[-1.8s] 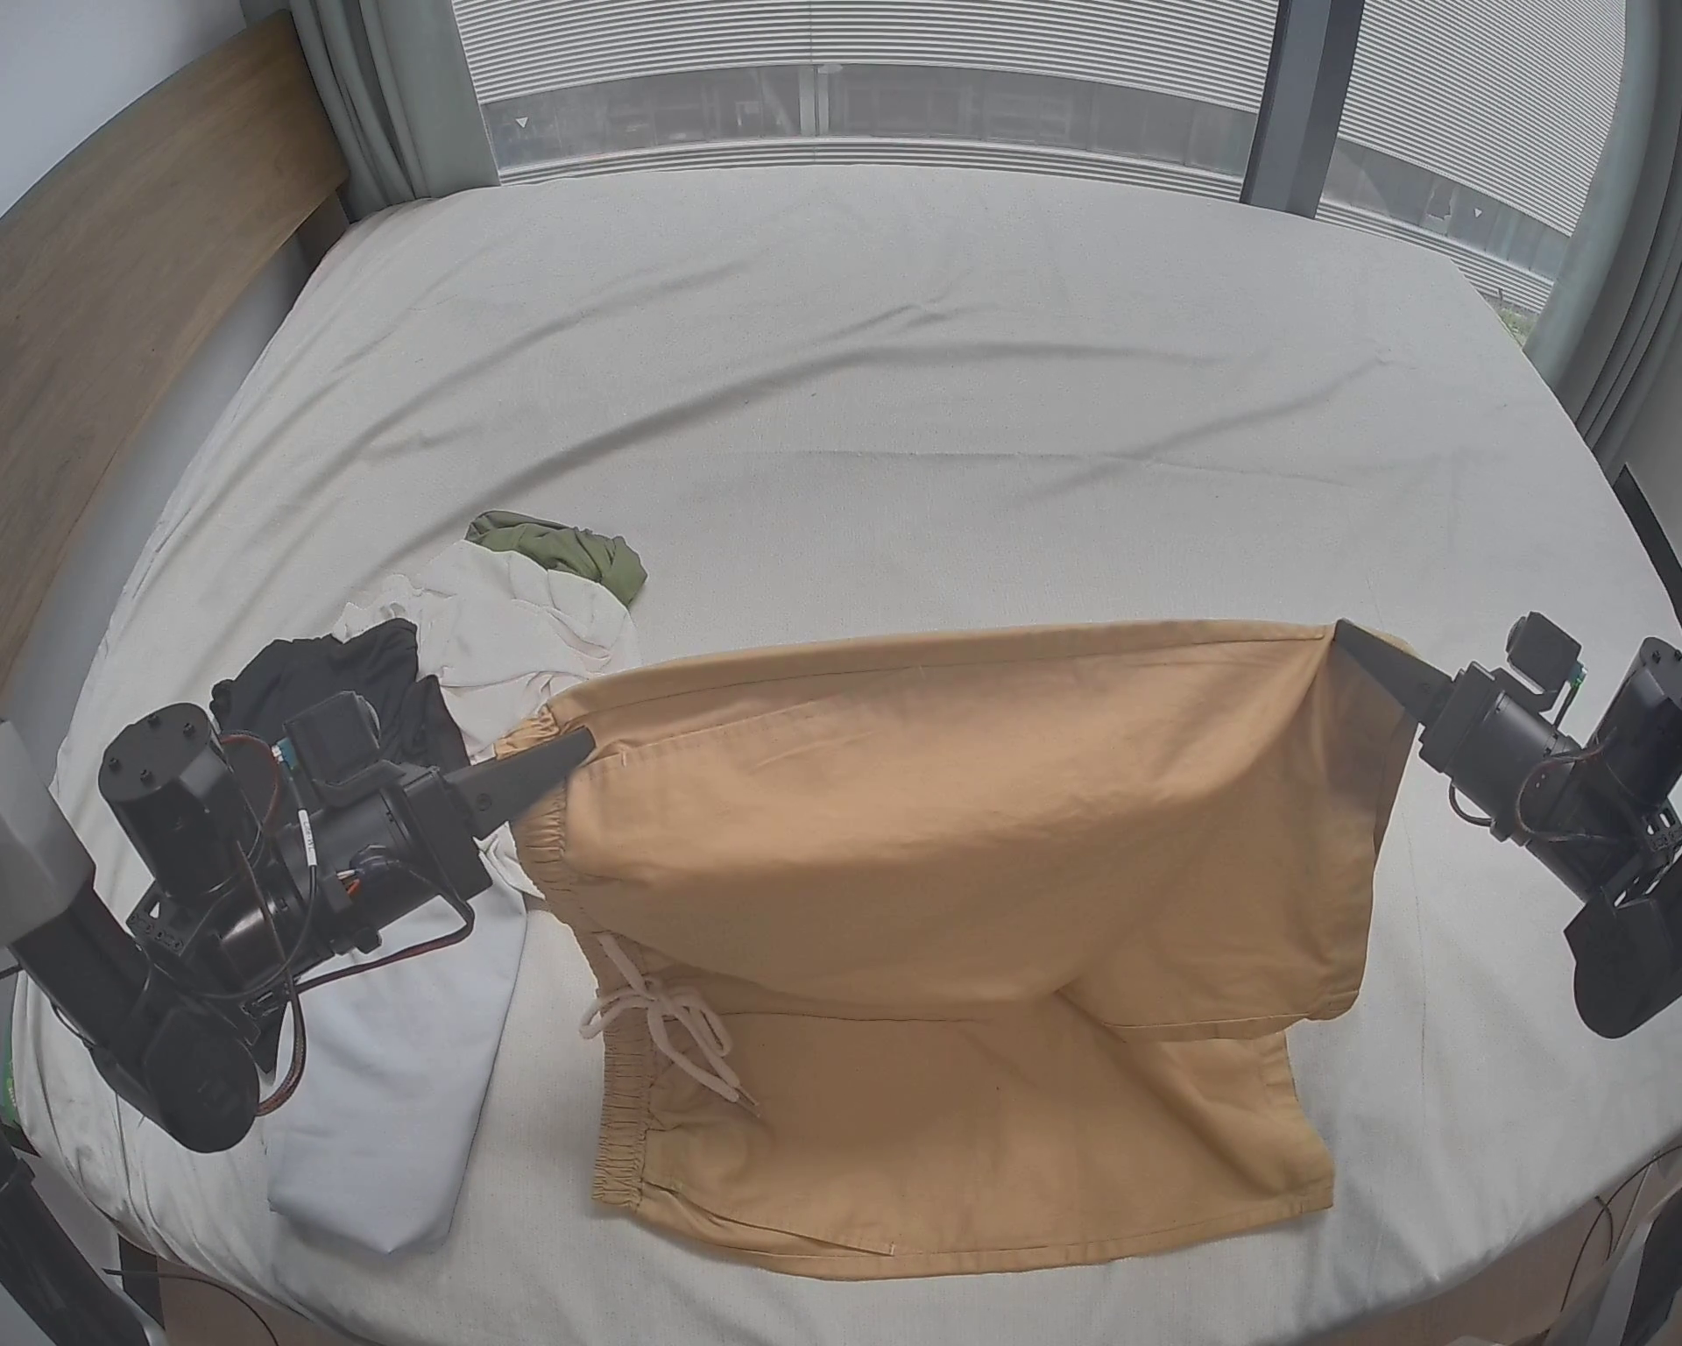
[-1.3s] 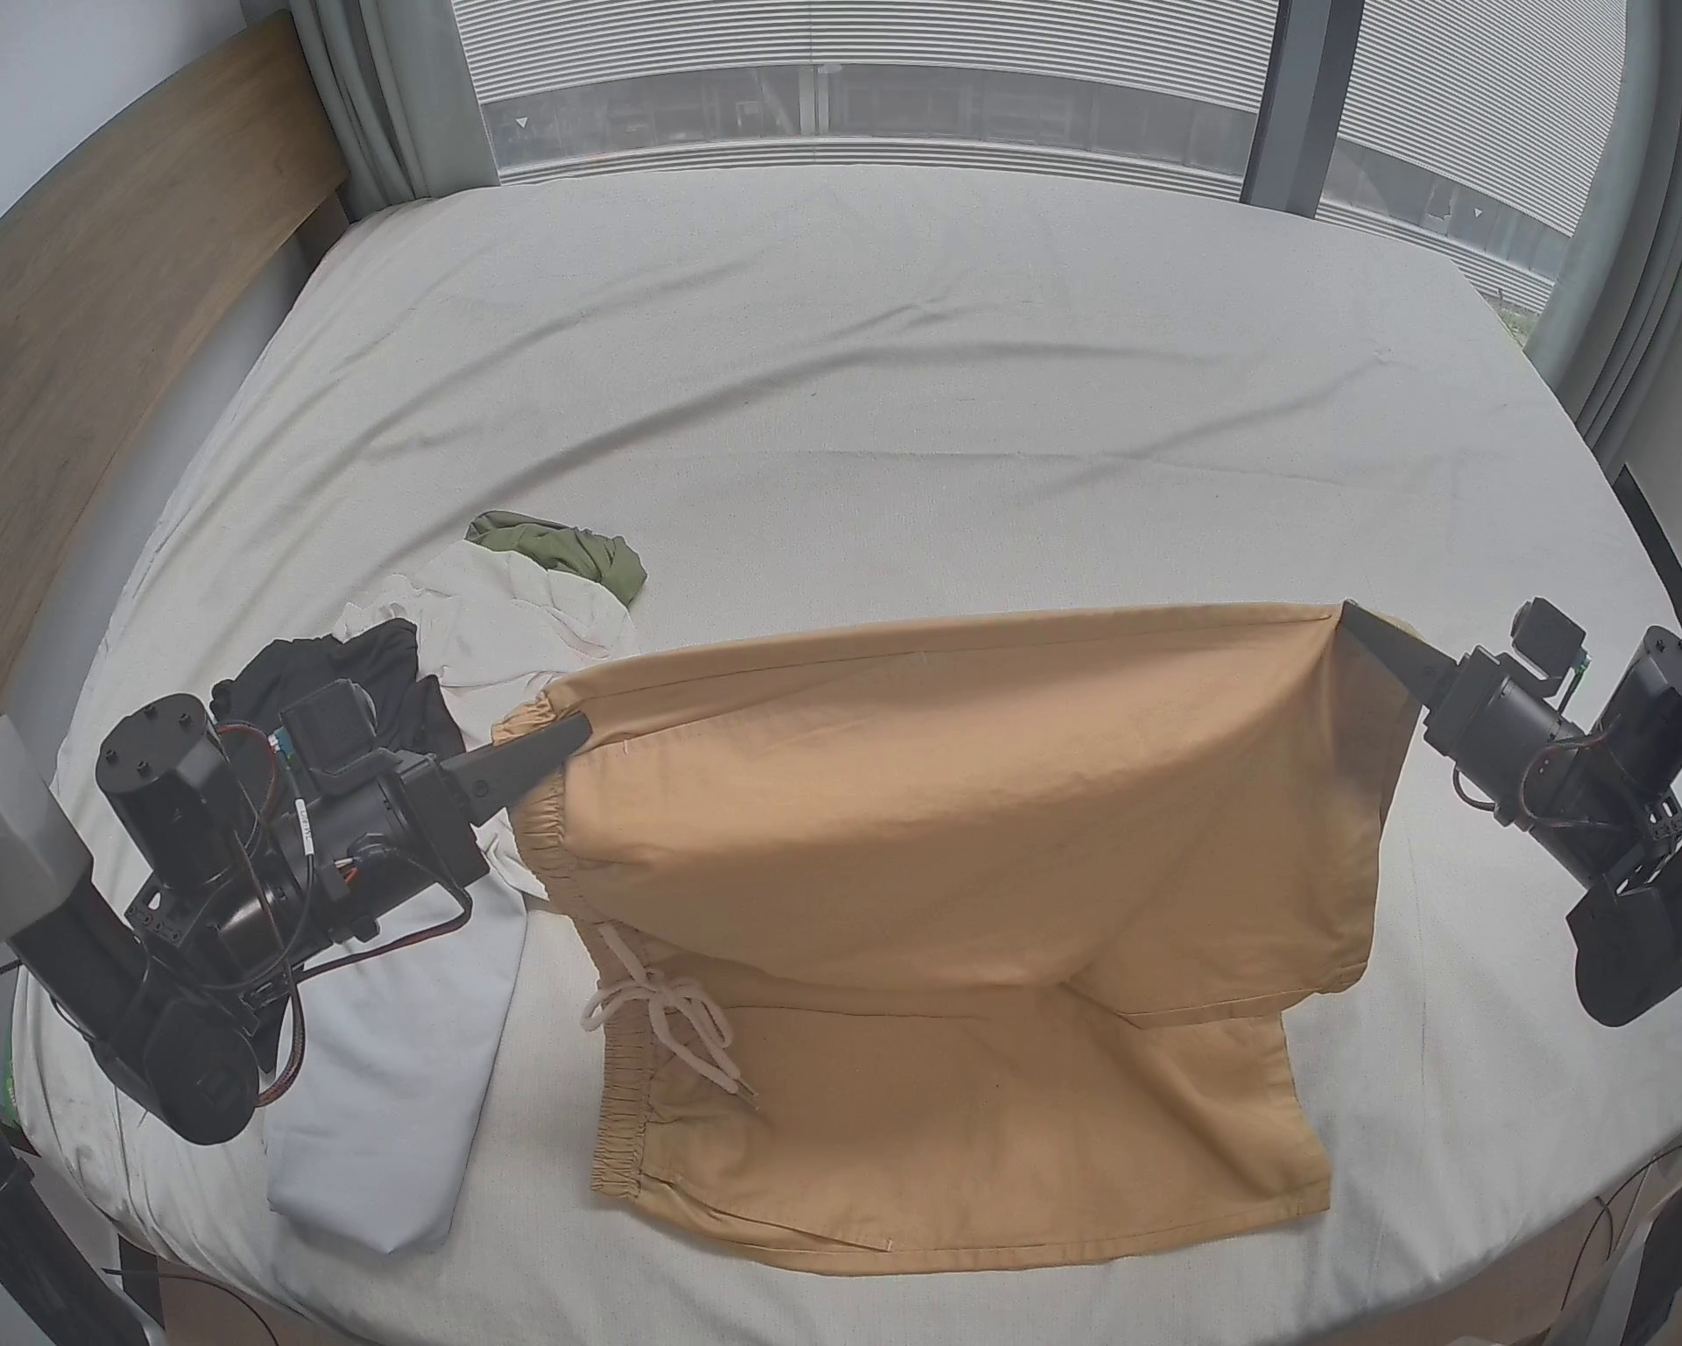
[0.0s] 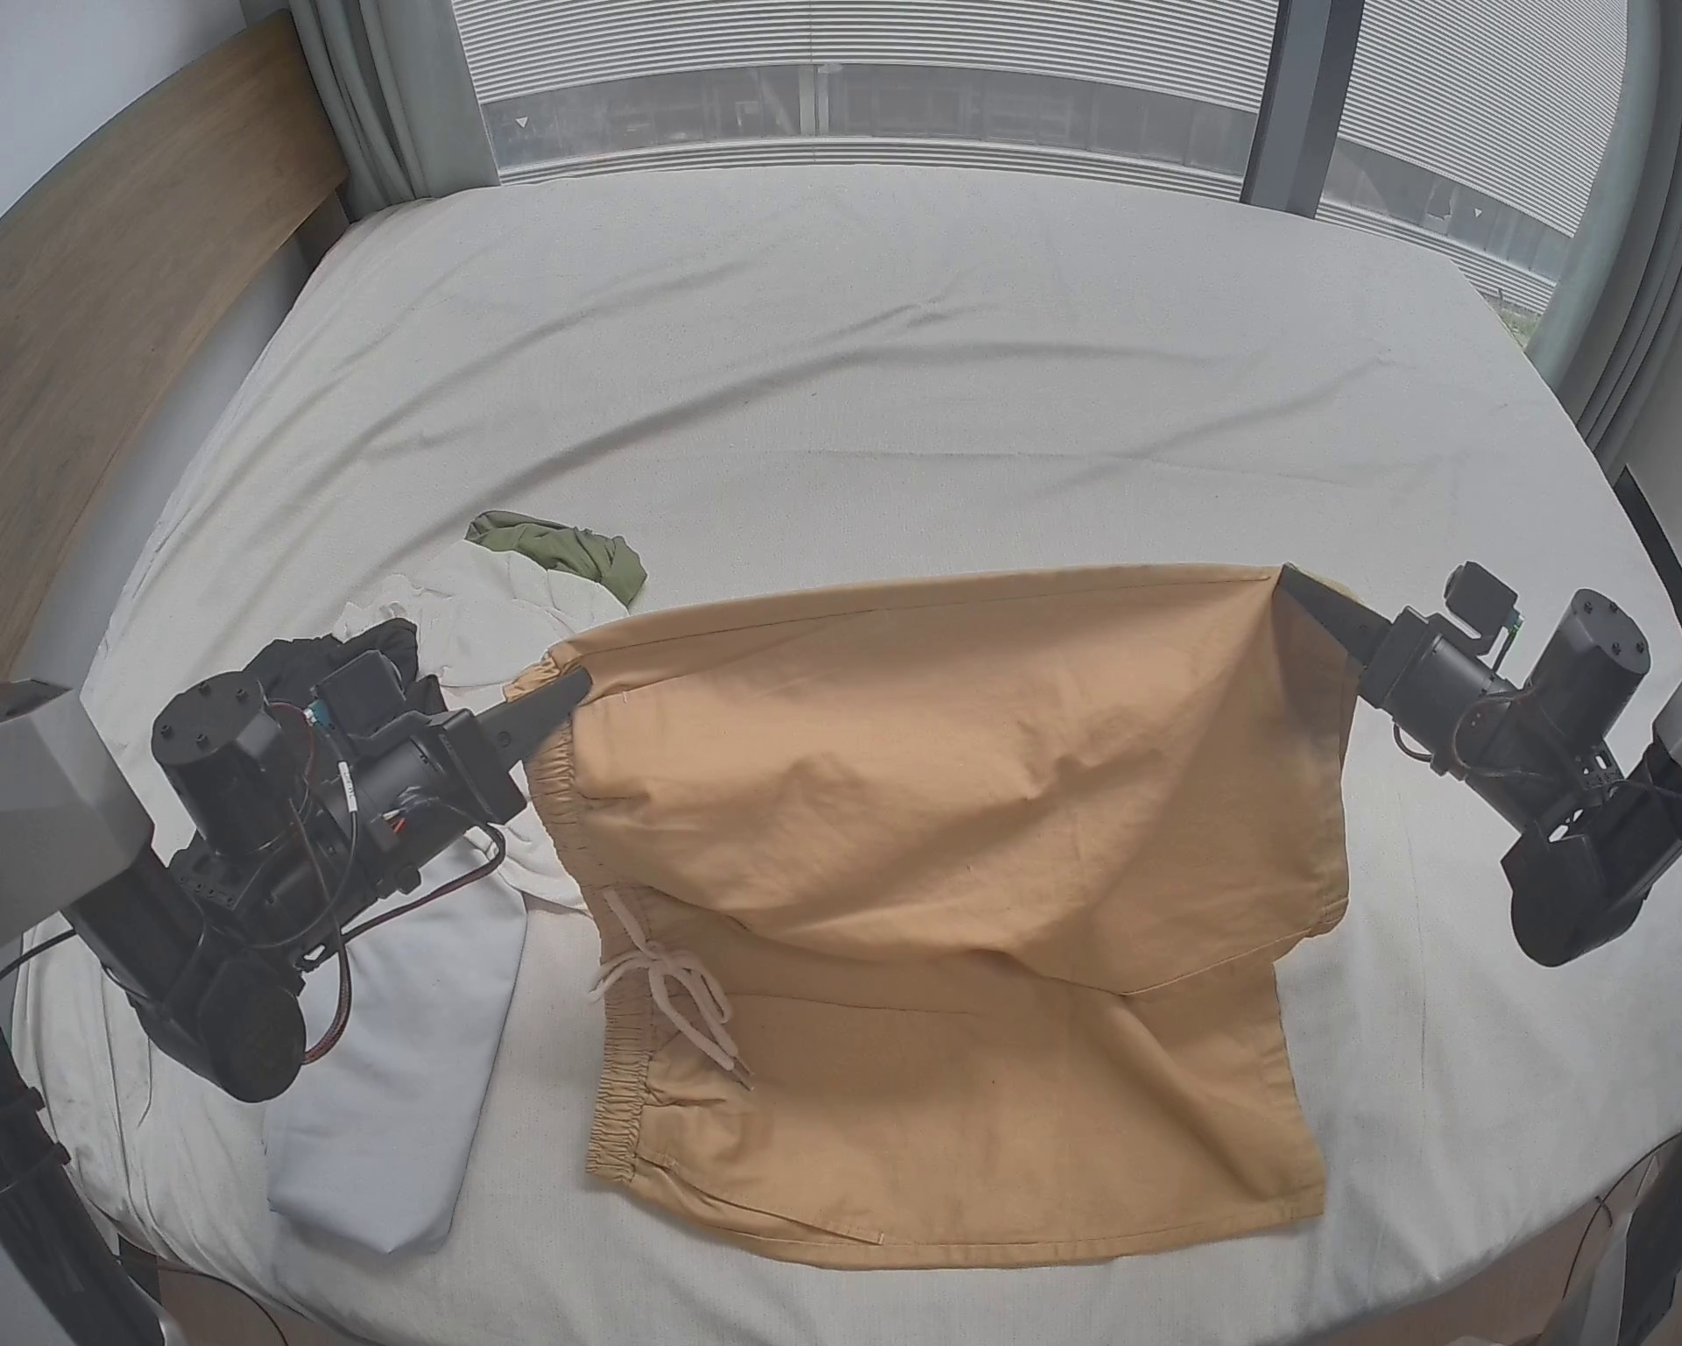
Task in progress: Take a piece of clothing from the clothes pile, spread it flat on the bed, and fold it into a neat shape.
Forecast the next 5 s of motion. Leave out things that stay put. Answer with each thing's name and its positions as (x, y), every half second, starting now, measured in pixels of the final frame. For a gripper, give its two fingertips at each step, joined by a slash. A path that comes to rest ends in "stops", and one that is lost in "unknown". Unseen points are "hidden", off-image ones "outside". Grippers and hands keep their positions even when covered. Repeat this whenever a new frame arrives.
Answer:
tan drawstring shorts: (954, 904) (953, 905) (952, 907) (951, 918) (951, 934) stops
robot's left gripper: (581, 677)/(585, 676) (603, 671)/(608, 670) (616, 663)/(620, 661) (617, 661)/(621, 659) (592, 681)/(667, 655) (564, 766)/(643, 739) (521, 855)/(601, 860) (526, 962)/(613, 1005) (539, 990)/(626, 1032) stops
robot's right gripper: (1286, 564)/(1288, 565) (1259, 562)/(1261, 563) (1238, 558)/(1240, 559) (1231, 558)/(1233, 559) (1216, 566)/(1254, 591) (1258, 676)/(1309, 686) (1275, 770)/(1335, 755) (1273, 839)/(1338, 817) (1237, 910)/(1302, 887) (1211, 942)/(1276, 918) (1219, 940)/(1234, 934)

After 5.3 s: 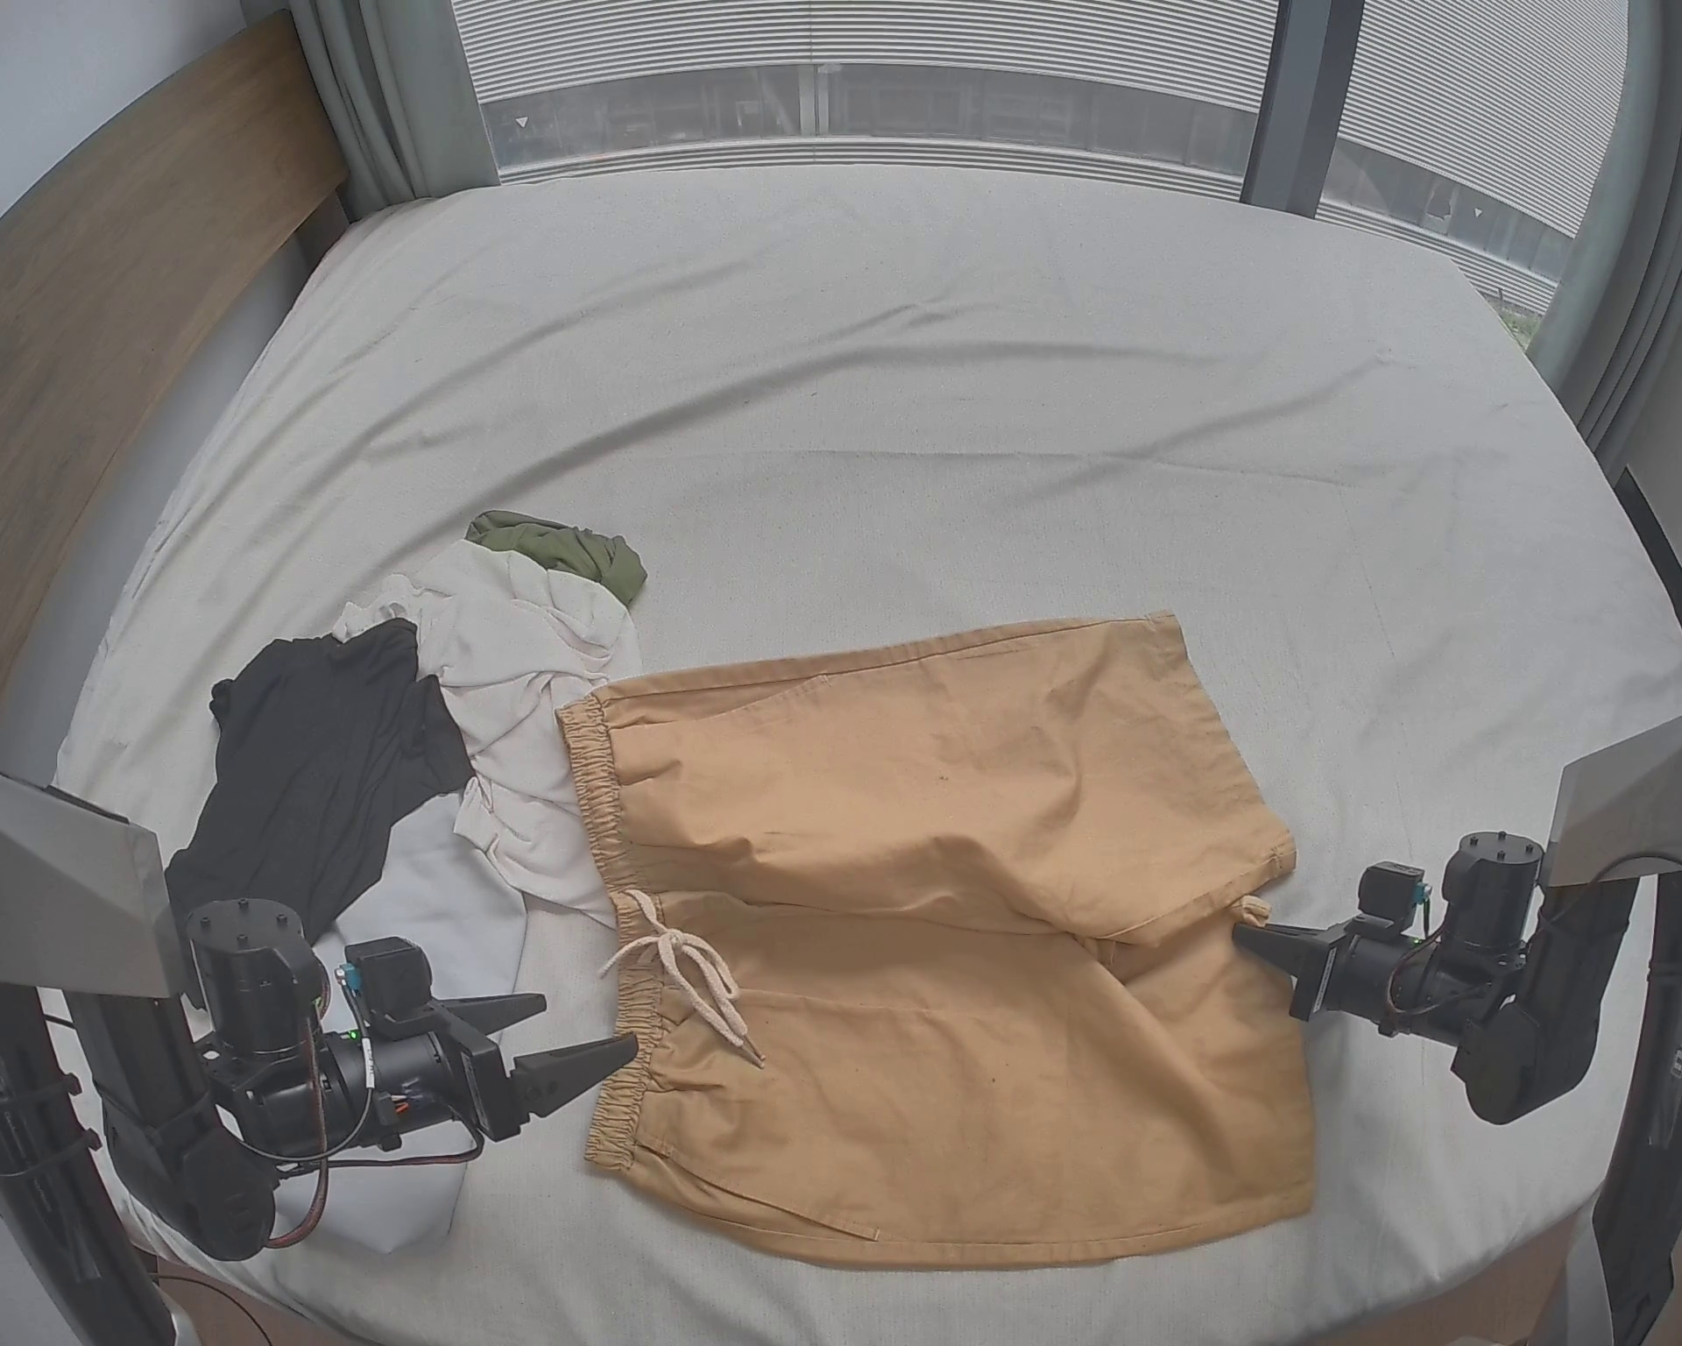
robot's left gripper: (543, 1004)/(630, 1047) (545, 1043)/(632, 1084) (552, 1080)/(638, 1133) (573, 1122)/(658, 1169) (598, 1131)/(674, 1166) (633, 1138)/(639, 1141) (633, 1137)/(639, 1139) (639, 1141)/(645, 1144) stops
robot's right gripper: (1245, 920)/(1249, 919) (1276, 903)/(1280, 902) (1261, 908)/(1308, 893) (1261, 894)/(1328, 872) (1265, 889)/(1332, 868) (1268, 924)/(1336, 901) (1269, 1010)/(1339, 980) (1258, 1110)/(1327, 1078) (1252, 1177)/(1323, 1142) (1252, 1193)/(1322, 1169) (1252, 1198)/(1273, 1191)

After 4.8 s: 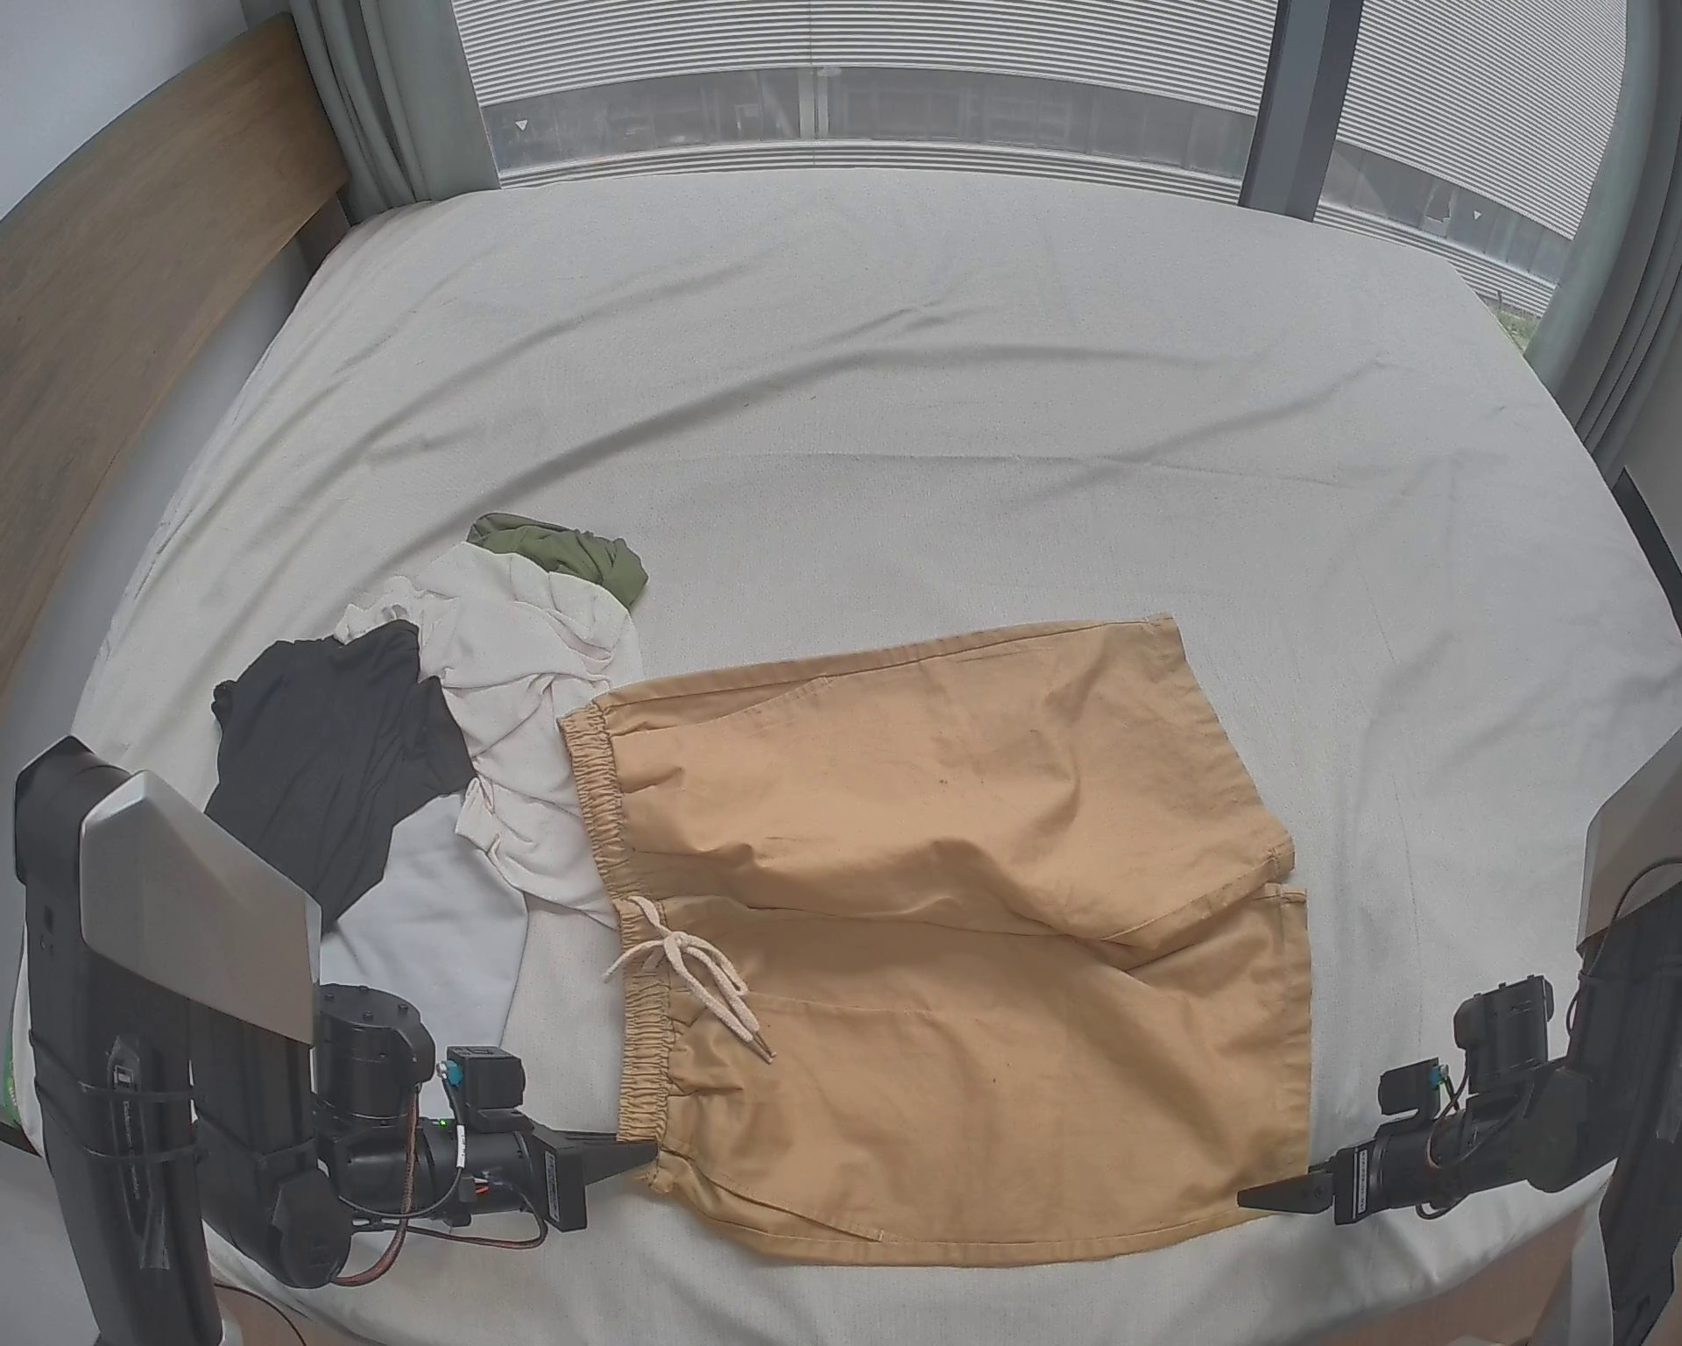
tan drawstring shorts: (954, 939) (954, 939) (957, 946) (957, 954) (961, 972) (964, 988) (964, 996) (962, 975) (957, 941) (965, 900) (970, 873)
robot's left gripper: (646, 1146)/(652, 1149) (646, 1145)/(653, 1148) (638, 1160)/(644, 1163) (625, 1188)/(631, 1191) (614, 1204)/(620, 1207) (607, 1250)/(612, 1253) (600, 1229)/(605, 1233) (603, 1106)/(608, 1109) (613, 1084)/(618, 1086) (602, 1020)/(607, 1022) (599, 970)/(604, 970)
robot's right gripper: (1238, 1196)/(1297, 1175) (1262, 1196)/(1267, 1195) (1292, 1184)/(1296, 1182) (1294, 1197)/(1298, 1195) (1300, 1235)/(1304, 1234) (1308, 1249)/(1312, 1247) (1318, 1221)/(1321, 1219) (1327, 1121)/(1330, 1119) (1331, 1010)/(1334, 1009) (1328, 891)/(1331, 891) (1330, 779)/(1333, 780)

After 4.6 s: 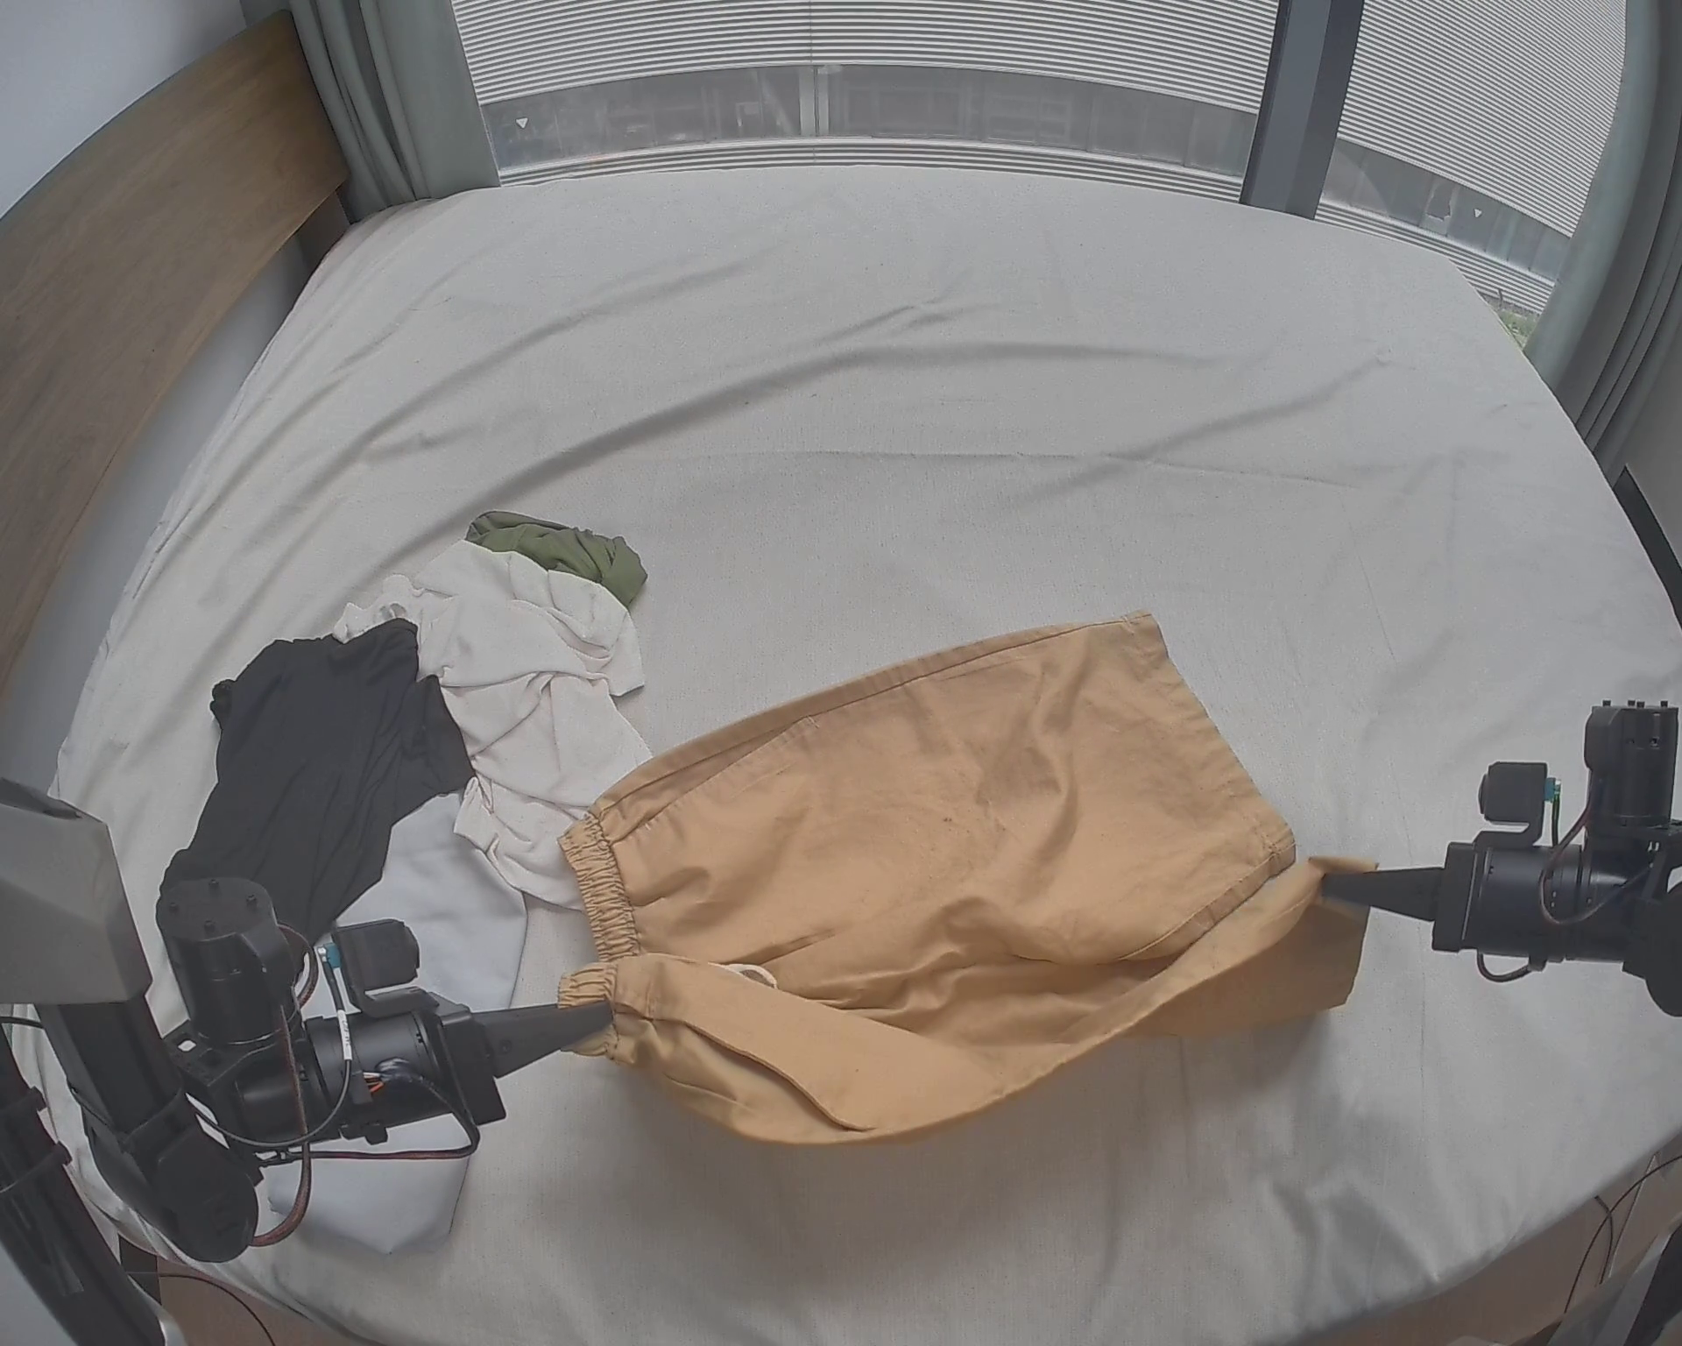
tan drawstring shorts: (967, 891) (971, 869) (975, 846) (968, 843) (961, 840) (953, 834) (950, 829) (947, 823) (946, 820) (938, 827) (933, 831)
robot's left gripper: (598, 1002)/(602, 1003) (597, 965)/(602, 966) (590, 944)/(595, 944) (583, 923)/(588, 922) (576, 906)/(581, 905) (567, 884)/(572, 883) (564, 866)/(569, 864) (559, 850)/(564, 847) (561, 851)/(566, 848) (516, 844)/(585, 805) (512, 833)/(580, 793)
robot's right gripper: (1328, 865)/(1331, 865) (1328, 759)/(1331, 760) (1296, 708)/(1300, 710) (1271, 662)/(1274, 664) (1234, 641)/(1238, 642) (1204, 628)/(1208, 629) (1192, 623)/(1196, 624) (1190, 615)/(1194, 616) (1185, 609)/(1189, 610) (1155, 579)/(1214, 595) (1162, 606)/(1235, 627)

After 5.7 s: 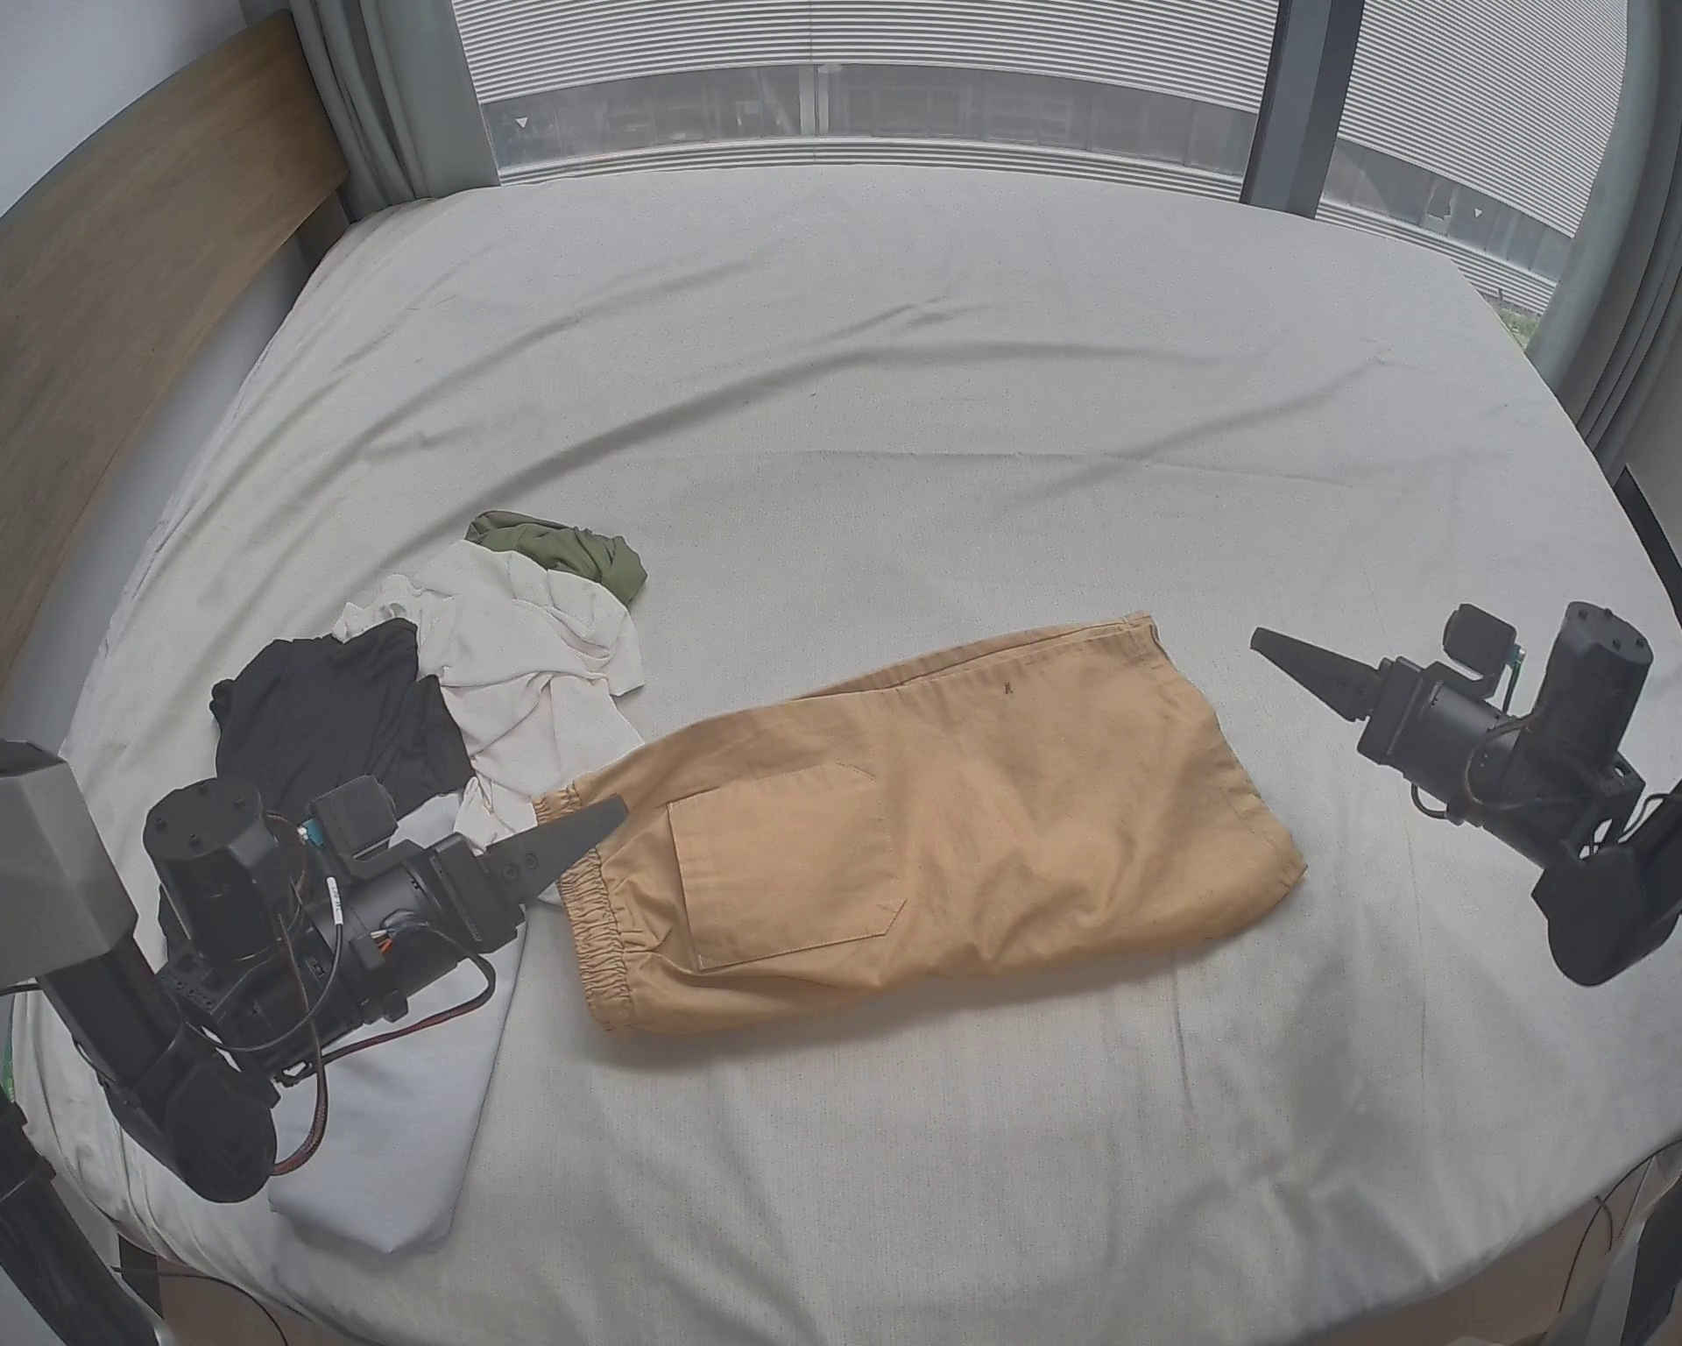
robot's left gripper: (547, 834)/(618, 806) (534, 823)/(620, 831) (534, 833)/(623, 846) (532, 842)/(621, 853) stops
robot's right gripper: (1265, 633)/(1315, 657) (1240, 758)/(1289, 782) (1218, 833)/(1274, 855) (1216, 892)/(1276, 912) (1186, 889)/(1249, 909) (1153, 882)/(1217, 900) (1120, 839)/(1179, 860) (1134, 873)/(1141, 876) (1157, 911)/(1162, 912) (1177, 909)/(1182, 910) (1153, 916)/(1198, 924)

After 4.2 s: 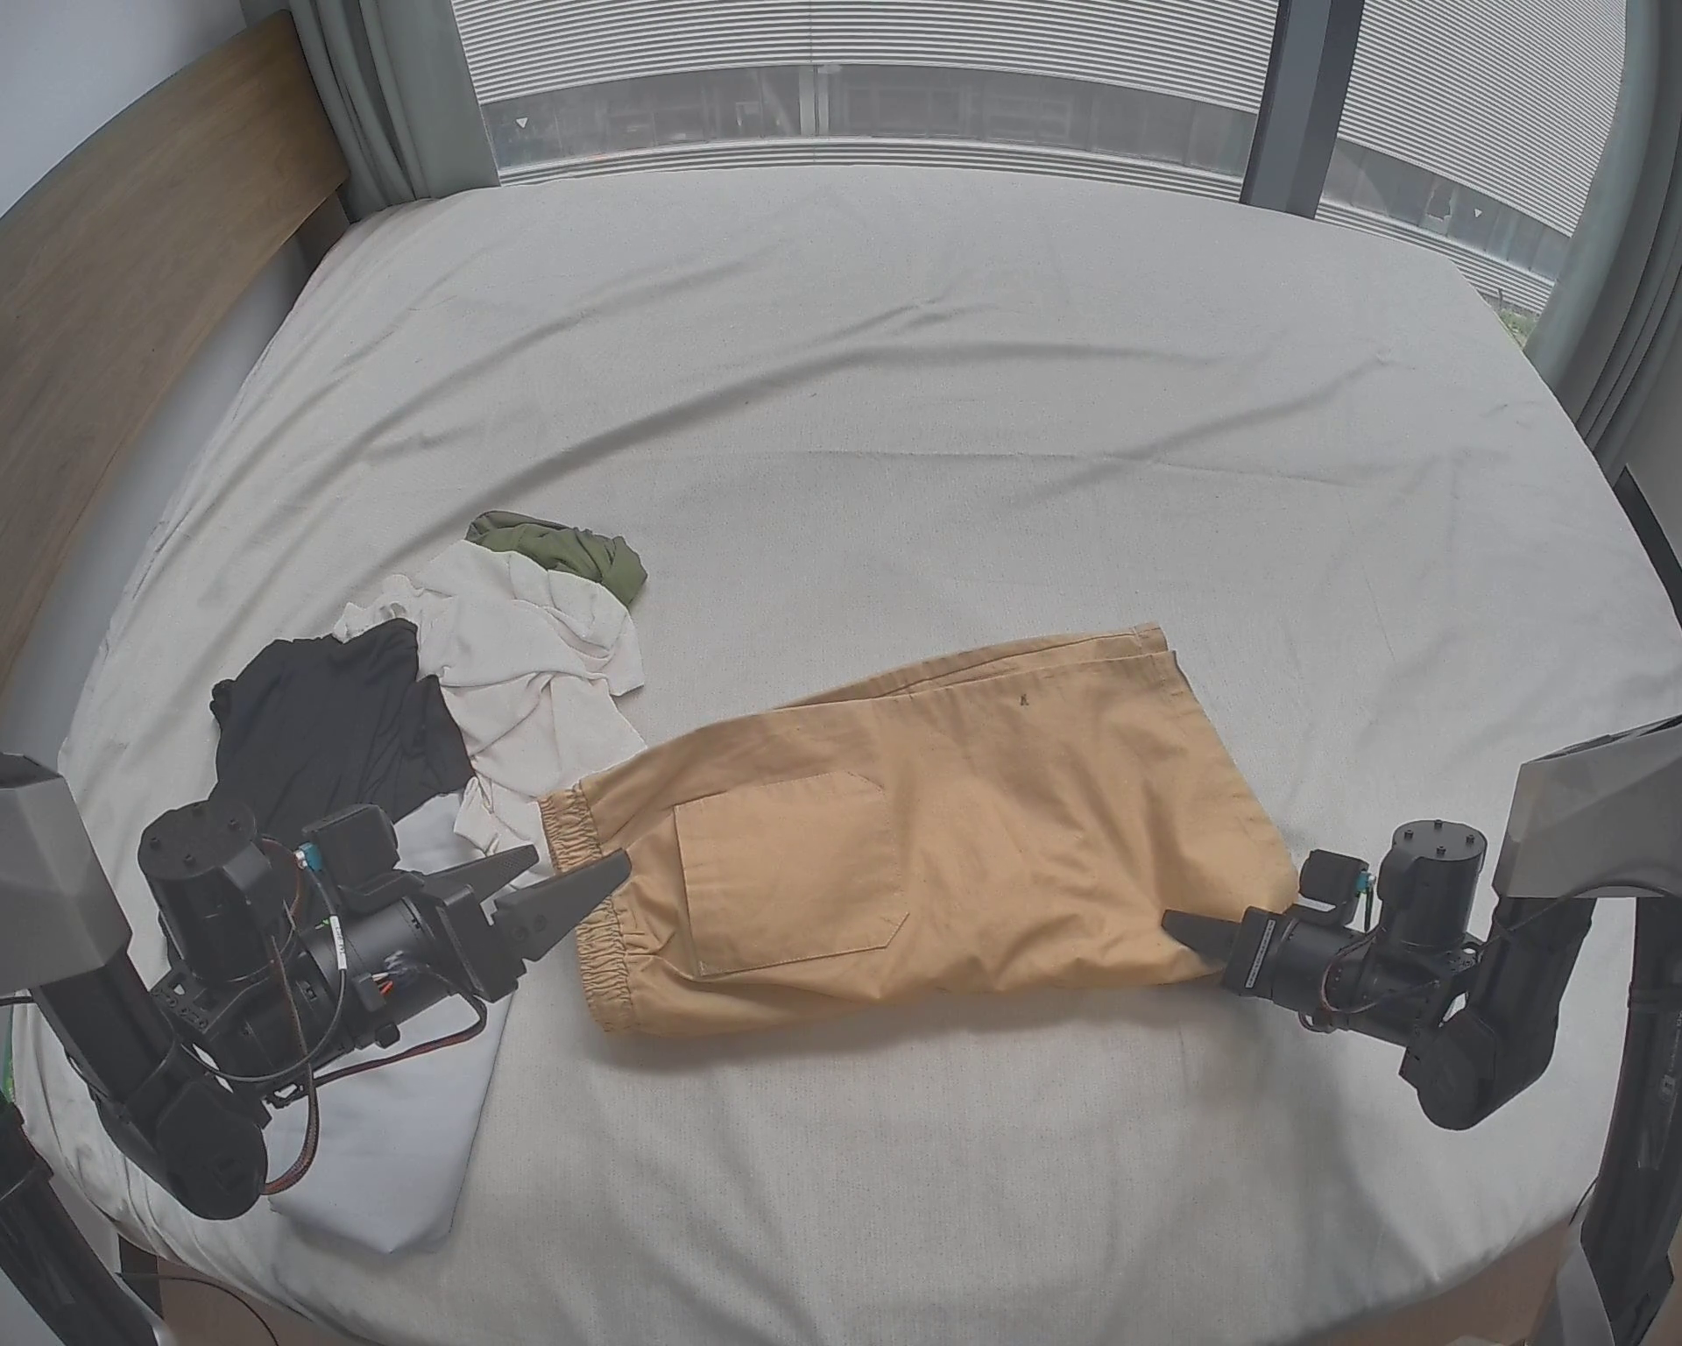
robot's right gripper: (1171, 909)/(1176, 910) (1178, 911)/(1183, 911) (1128, 913)/(1193, 924) (1107, 896)/(1150, 904) (1138, 922)/(1146, 923) (1163, 919)/(1171, 920) (1117, 963)/(1188, 968) (1052, 972)/(1129, 980) (1050, 877)/(1125, 896) (1098, 895)/(1105, 897) (1134, 924)/(1141, 925)

